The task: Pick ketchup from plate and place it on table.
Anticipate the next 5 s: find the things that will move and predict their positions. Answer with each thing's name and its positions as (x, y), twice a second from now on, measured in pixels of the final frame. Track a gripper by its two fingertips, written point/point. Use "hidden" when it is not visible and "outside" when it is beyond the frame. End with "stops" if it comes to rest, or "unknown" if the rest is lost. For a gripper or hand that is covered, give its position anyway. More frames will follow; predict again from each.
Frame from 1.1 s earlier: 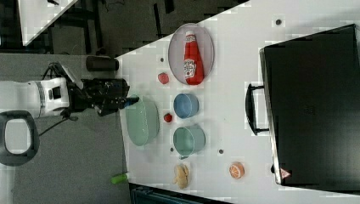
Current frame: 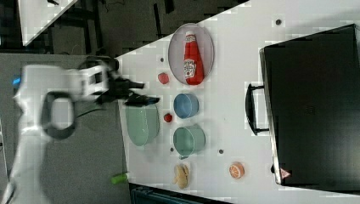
red ketchup bottle: (193, 60) (193, 60) (193, 60) (193, 61) (194, 62) (193, 61) (176, 62) (153, 65) (155, 77) (186, 98) (210, 113)
black robot gripper: (159, 100)/(144, 86) (173, 86)/(159, 76) (187, 72)/(174, 66) (200, 60)/(188, 58) (206, 62)/(196, 61) (203, 61)/(194, 60) (187, 64)/(178, 63) (167, 67)/(156, 67) (170, 79)/(159, 79) (199, 100)/(189, 99) (219, 113)/(208, 111)

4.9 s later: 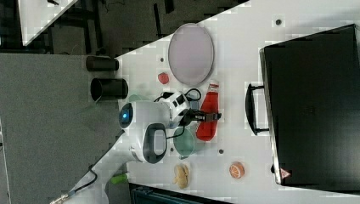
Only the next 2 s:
red ketchup bottle: (209, 113) (215, 112) (220, 110) stops
black robot gripper: (221, 116)/(211, 114) (213, 107)/(199, 102) (198, 99)/(181, 90) (156, 95)/(141, 79) (127, 92)/(114, 71)

